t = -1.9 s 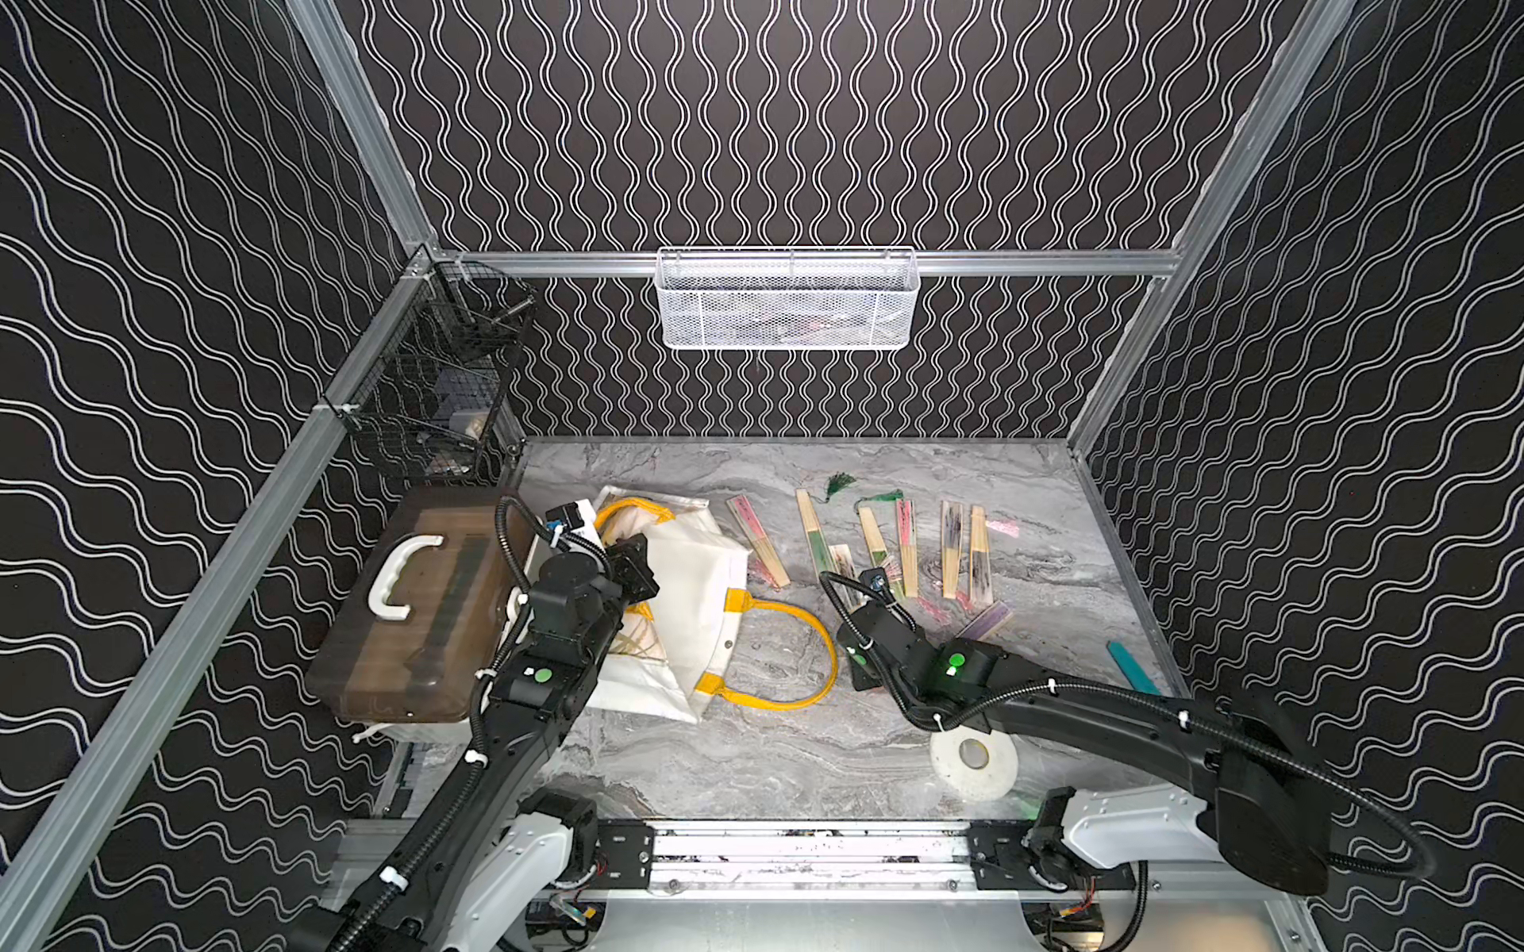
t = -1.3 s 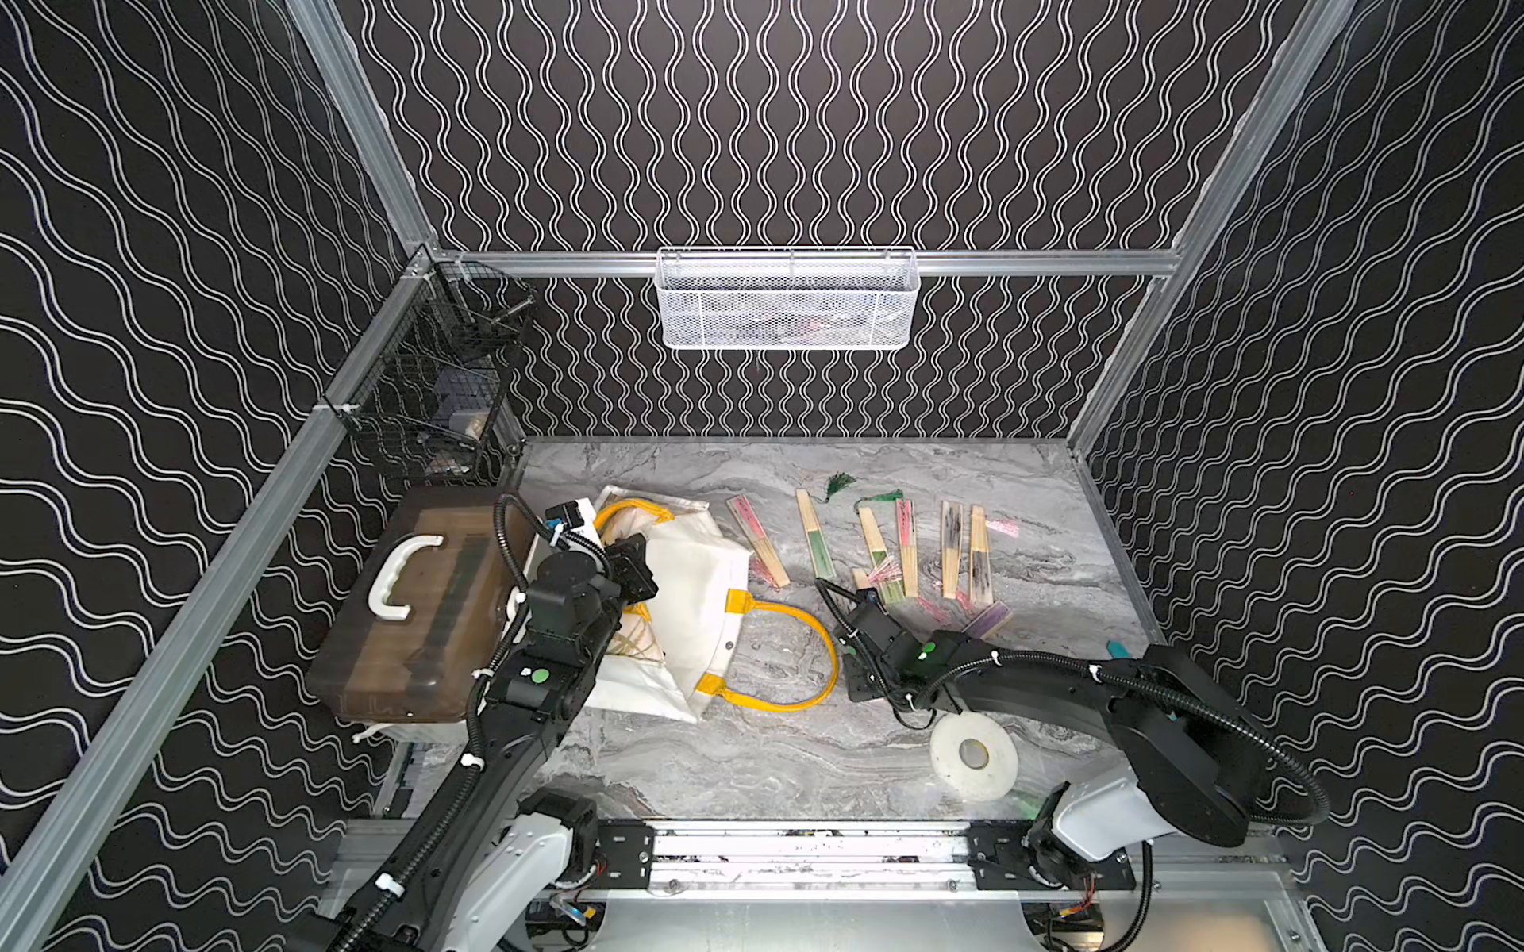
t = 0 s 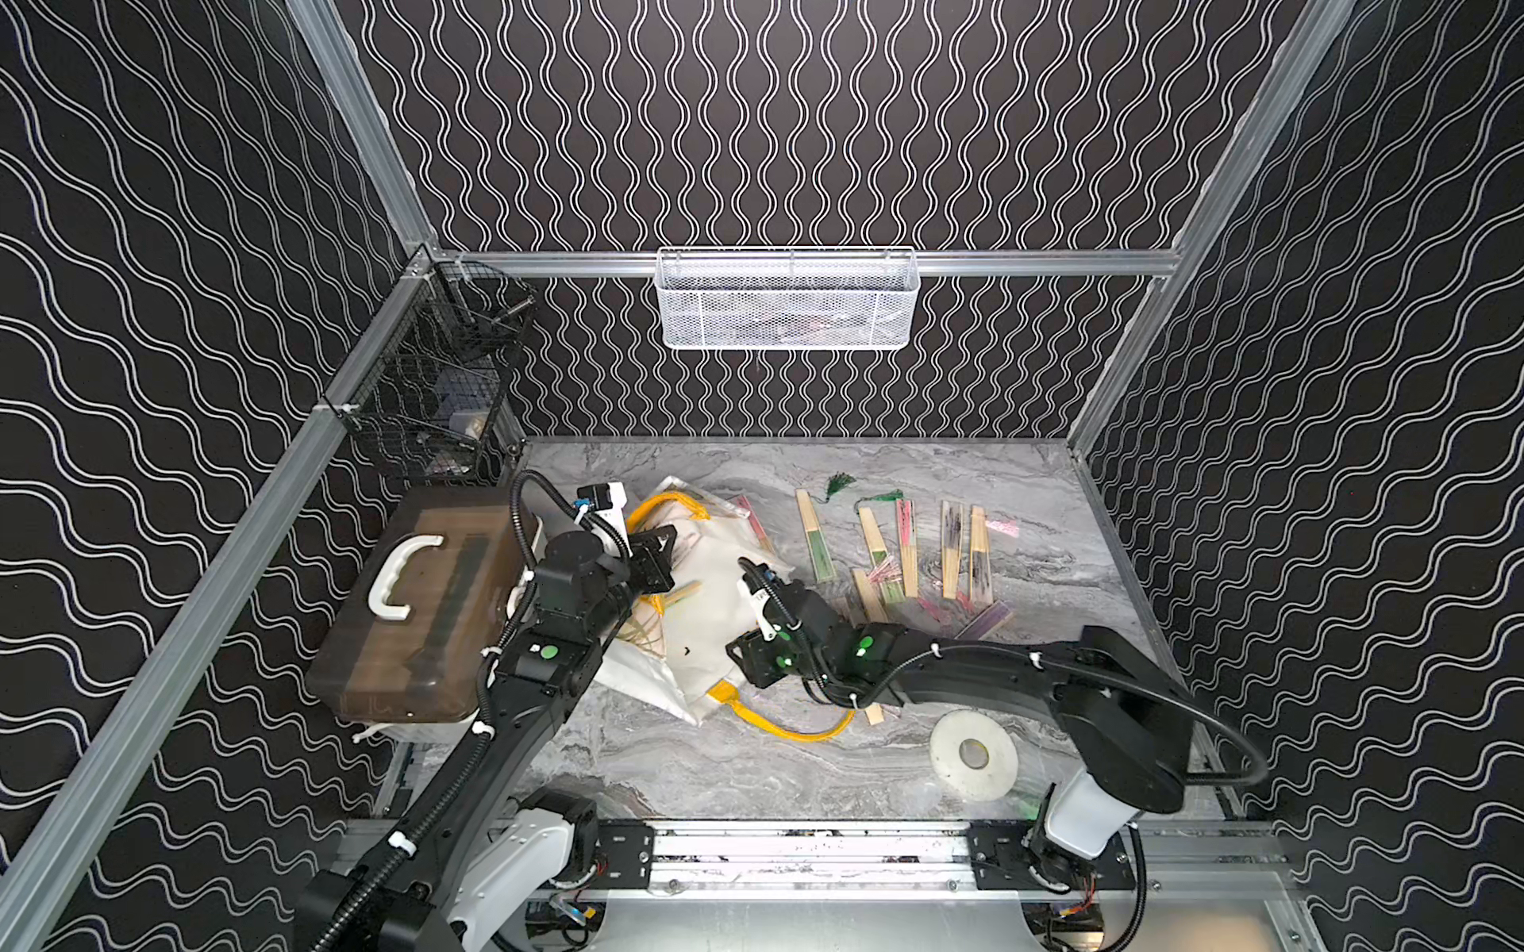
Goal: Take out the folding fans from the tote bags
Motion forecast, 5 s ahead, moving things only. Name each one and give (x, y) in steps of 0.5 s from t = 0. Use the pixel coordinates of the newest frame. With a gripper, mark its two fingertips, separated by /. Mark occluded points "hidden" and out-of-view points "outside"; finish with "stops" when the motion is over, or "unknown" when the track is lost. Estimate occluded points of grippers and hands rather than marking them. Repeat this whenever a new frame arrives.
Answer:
white tote bag with yellow handles: (679, 609) (686, 609) (695, 595) (697, 582) (702, 587) (701, 600) (690, 597) (681, 586) (701, 576) (687, 562) (664, 551)
green folding fan: hidden hidden hidden hidden hidden (705, 600) (721, 594) (782, 574) (846, 585) (837, 600) (810, 639)
grey folding fan with pink tassel: hidden hidden hidden hidden hidden (685, 589) (675, 585) (669, 556) (694, 551) (679, 535) (658, 526)
grey and bamboo folding fan: hidden hidden hidden hidden hidden hidden hidden (673, 564) (697, 558) (682, 543) (660, 533)
robot's left gripper: (671, 530)/(675, 529) (674, 539)/(678, 539) (671, 546)/(675, 546) (676, 549)/(679, 550) (672, 550)/(675, 550) (645, 543)/(650, 543) (647, 529)/(652, 528) (661, 488)/(666, 490) (671, 469)/(676, 472) (662, 461)/(666, 465) (636, 445)/(640, 449)
robot's right gripper: (729, 649)/(752, 637) (680, 648)/(708, 635) (683, 603)/(711, 602) (685, 586)/(712, 592) (696, 586)/(703, 588) (698, 584)/(702, 584) (715, 558)/(720, 557) (790, 525)/(795, 523) (857, 539)/(861, 537) (832, 559)/(836, 558) (786, 592)/(790, 592)

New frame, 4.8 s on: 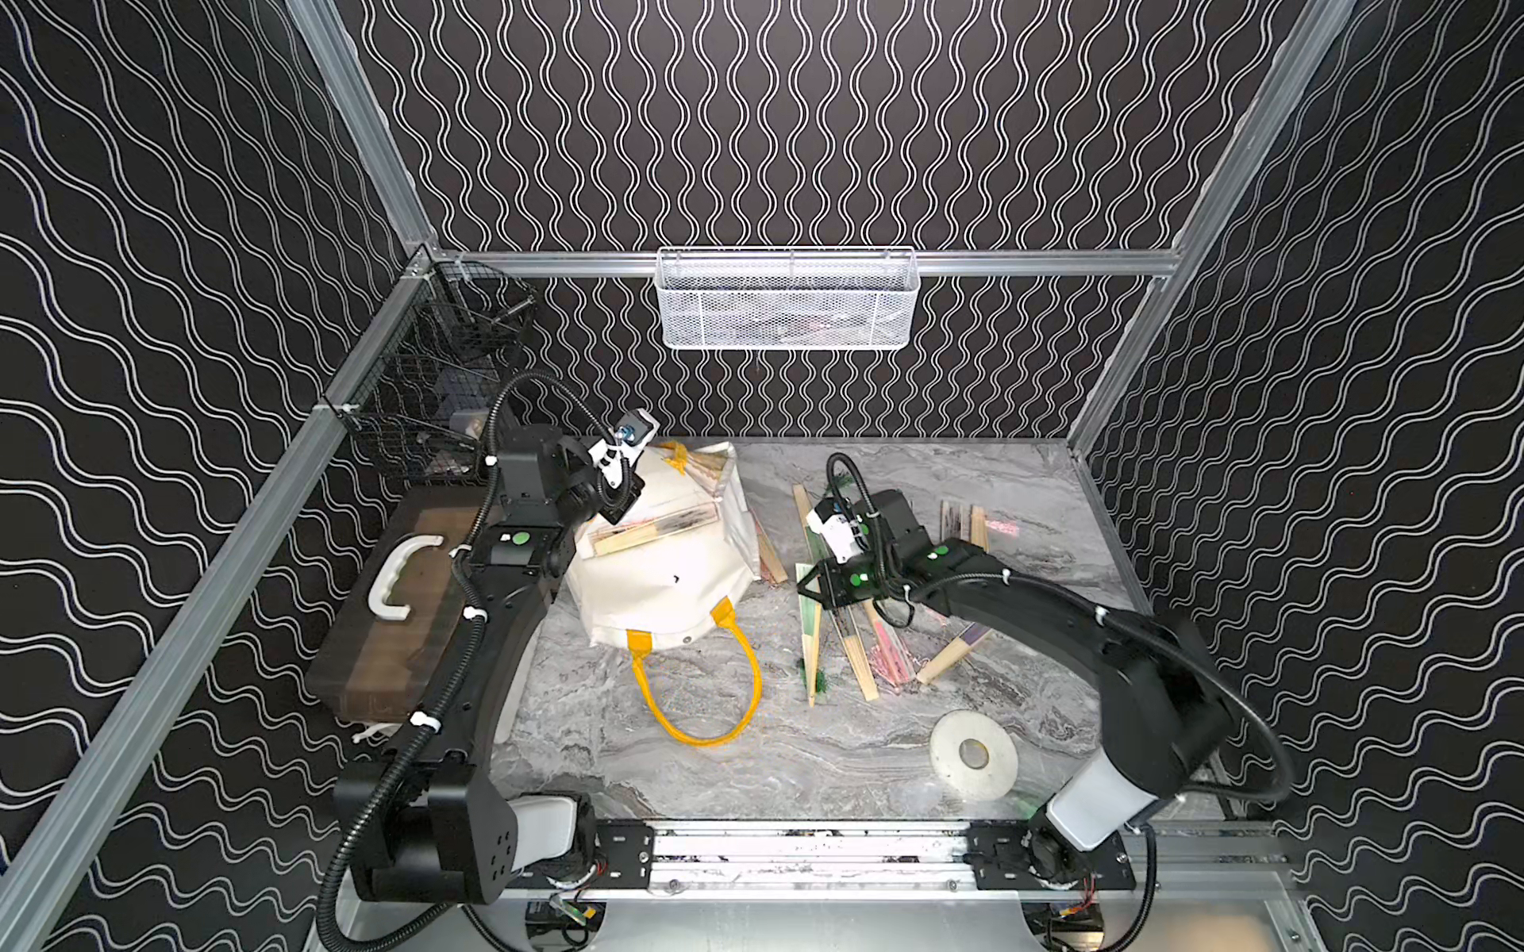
white tote bag with yellow handles: (664, 552) (664, 550) (660, 546) (661, 545) (657, 537) (661, 536) (679, 528) (700, 524) (722, 524) (740, 526) (742, 531)
green folding fan: (810, 633) (812, 650) (810, 654) (810, 654) (810, 654) (810, 654) (814, 653) (825, 651) (837, 649) stops
grey folding fan with pink tassel: (657, 526) (660, 526) (654, 520) (656, 521) (648, 513) (646, 517) hidden hidden hidden hidden (704, 544)
robot's left gripper: (637, 449)/(642, 452) (635, 442)/(639, 446) (634, 441)/(638, 445) (639, 445)/(643, 449) (622, 427)/(626, 430) (622, 443)/(627, 446) (645, 462)/(649, 465) (676, 491)/(679, 494) (692, 496)/(695, 499) (701, 512)/(704, 516) (690, 504)/(693, 508)
robot's right gripper: (799, 589)/(803, 588) (793, 610)/(807, 611) (800, 609)/(820, 609) (804, 579)/(825, 573) (669, 614)/(683, 600) (652, 599)/(664, 591) (669, 577)/(694, 570) (691, 538)/(714, 543) (680, 526)/(705, 535) (694, 520)/(703, 523) (714, 520)/(722, 522)

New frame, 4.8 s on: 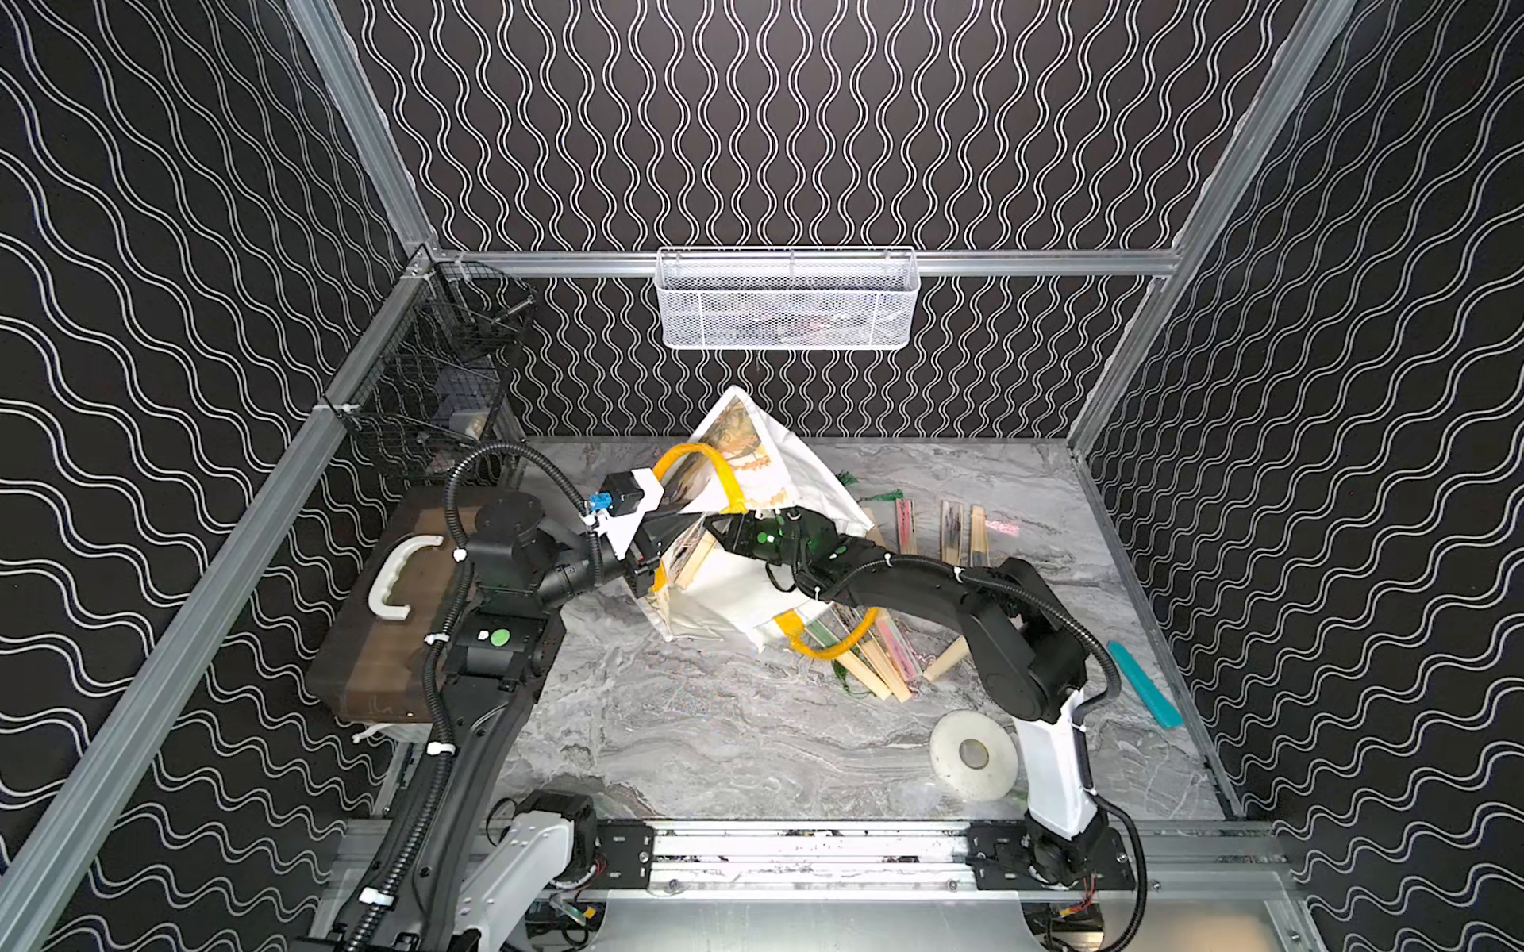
white tote bag with yellow handles: (748, 528) (736, 533) (721, 536) (716, 539) (711, 542) (704, 539) (701, 536) (702, 530) (705, 534) (691, 538) (673, 528)
grey folding fan with pink tassel: (695, 545) (714, 543) (708, 553) (701, 558) (690, 560) (678, 554) (672, 545) (673, 533) (677, 528) (682, 533) (751, 510)
grey and bamboo folding fan: hidden hidden hidden hidden hidden hidden hidden hidden (700, 571) (675, 562) (651, 543)
robot's left gripper: (698, 510)/(700, 514) (675, 483)/(679, 487) (668, 479)/(671, 482) (665, 480)/(668, 484) (663, 477)/(667, 480) (664, 478)/(668, 481) (666, 478)/(670, 481) (673, 479)/(677, 482) (661, 472)/(665, 475) (622, 447)/(627, 449) (624, 437)/(628, 439)
robot's right gripper: (707, 521)/(714, 523) (703, 529)/(712, 530) (696, 539)/(699, 539) (703, 550)/(717, 551) (692, 567)/(708, 570) (677, 565)/(692, 569) (668, 560)/(681, 565) (653, 542)/(662, 549) (665, 545)/(668, 547) (662, 556)/(665, 555) (722, 543)/(725, 541)

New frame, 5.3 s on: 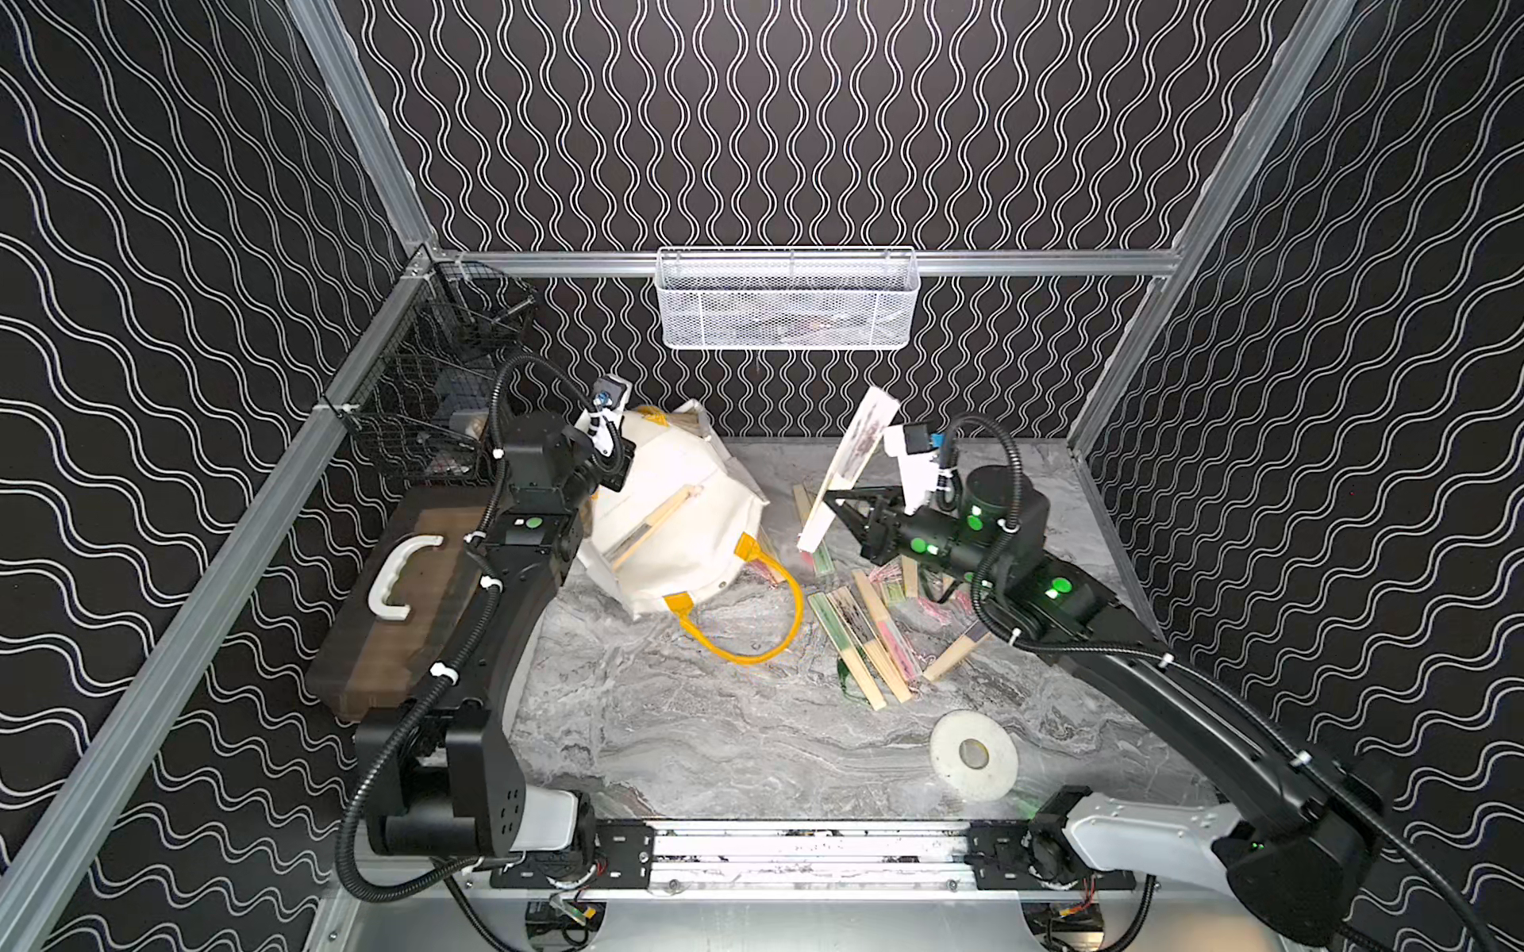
white tote bag with yellow handles: (669, 514) (648, 478) (626, 464) (631, 466) (640, 479) (663, 482) (712, 500) (719, 507) (710, 504) (714, 500) (745, 502)
grey folding fan with pink tassel: (845, 471) (841, 566) (788, 643) (767, 676) (769, 678) (770, 678) (789, 678) (794, 678) (804, 679) (831, 689) (860, 700)
grey and bamboo folding fan: (650, 526) (629, 481) (600, 469) (602, 469) (623, 483) (644, 480) (697, 509) (690, 511) (684, 499) (691, 493) hidden
robot's left gripper: (618, 417)/(622, 419) (610, 372)/(614, 374) (576, 355)/(581, 357) (582, 364)/(587, 366) (591, 367)/(596, 370) (639, 372)/(644, 375) (691, 392)/(695, 395) (675, 401)/(680, 403) (672, 403)/(677, 405) (687, 418)/(691, 420) (707, 437)/(711, 440)
robot's right gripper: (827, 496)/(830, 494) (836, 587)/(839, 586) (789, 660)/(792, 660) (768, 693)/(777, 693) (789, 651)/(812, 645) (765, 578)/(781, 570) (706, 563)/(722, 556) (671, 538)/(698, 533) (666, 528)/(692, 532) (655, 507)/(677, 514) (676, 493)/(687, 500)

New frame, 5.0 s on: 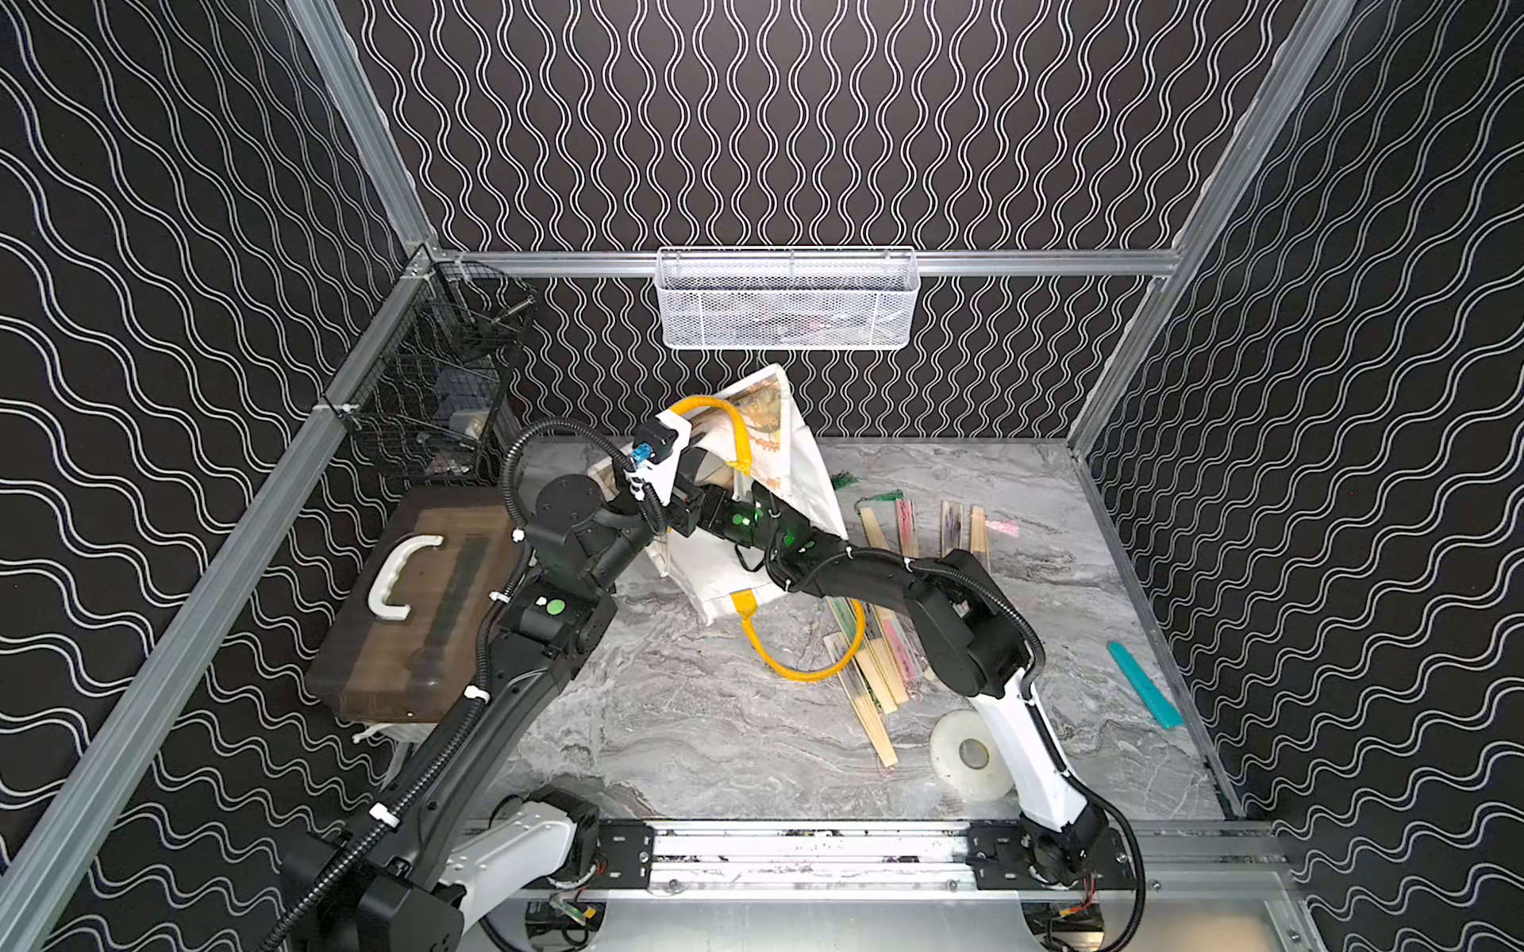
white tote bag with yellow handles: (745, 502) (743, 507) (695, 501) (661, 494) (654, 493) (636, 523) (634, 517) (634, 512) (638, 516) stops
grey and bamboo folding fan: hidden hidden (693, 509) (733, 502) (838, 537) (846, 598) (815, 637) (788, 671) (772, 685) stops
robot's left gripper: (706, 438)/(711, 441) (690, 416)/(694, 418) (642, 399)/(646, 401) (622, 394)/(626, 394) (592, 389)/(595, 387) (567, 421)/(568, 418) (570, 401)/(571, 398) (592, 414)/(593, 411) (599, 418)/(600, 415) (607, 422)/(608, 419) (611, 428)/(612, 425)
robot's right gripper: (674, 493)/(687, 500) (672, 496)/(677, 498) (671, 508)/(677, 508) (708, 506)/(713, 504) (827, 537)/(833, 537) (831, 606)/(837, 605) (790, 655)/(795, 654) (775, 696)/(781, 695) (779, 685)/(804, 680) (744, 576)/(774, 577) (713, 576)/(736, 580)

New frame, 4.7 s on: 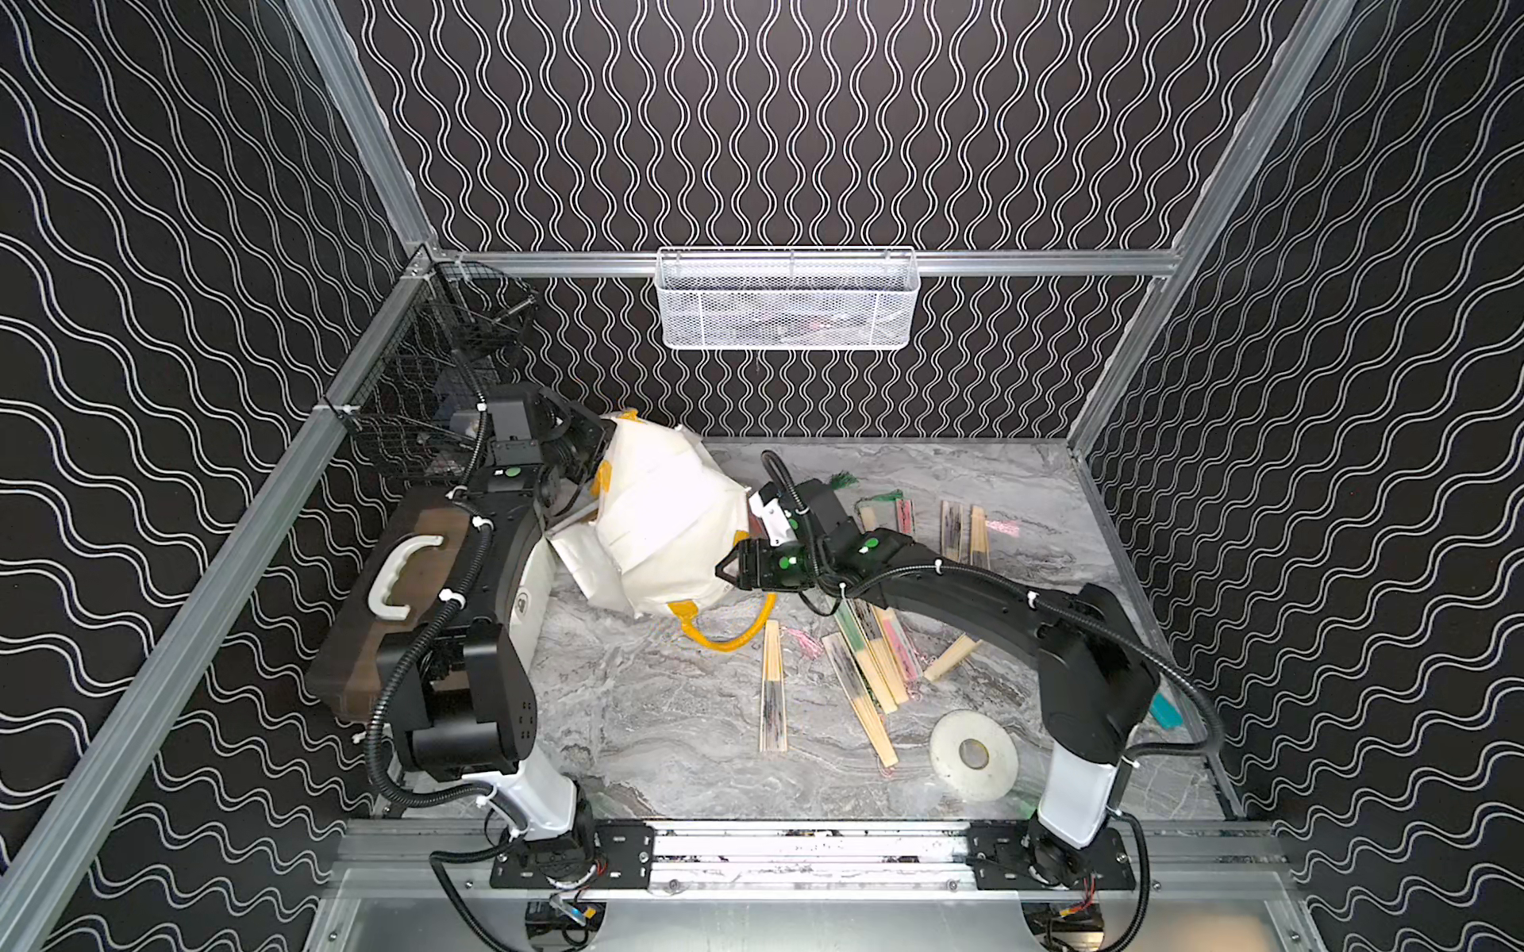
white tote bag with yellow handles: (650, 519) (648, 521) (664, 529) (666, 565) (656, 574) (655, 574) (655, 574) (655, 574) (659, 579) (677, 592) (695, 597)
robot's left gripper: (610, 425)/(612, 422) (609, 431)/(610, 427) (576, 463)/(579, 461) (562, 530)/(566, 528) (529, 515)/(581, 486) (483, 492)/(549, 459) (504, 475)/(563, 447) (527, 477)/(585, 458) (543, 488)/(598, 470) (571, 519)/(616, 497) (555, 468)/(594, 449)
robot's right gripper: (718, 571)/(747, 573) (720, 554)/(722, 554) (739, 523)/(740, 523) (739, 530)/(741, 530) (728, 513)/(766, 504) (858, 485)/(918, 483) (1020, 557)/(1084, 583) (996, 587)/(1055, 605) (983, 568)/(1038, 582) stops

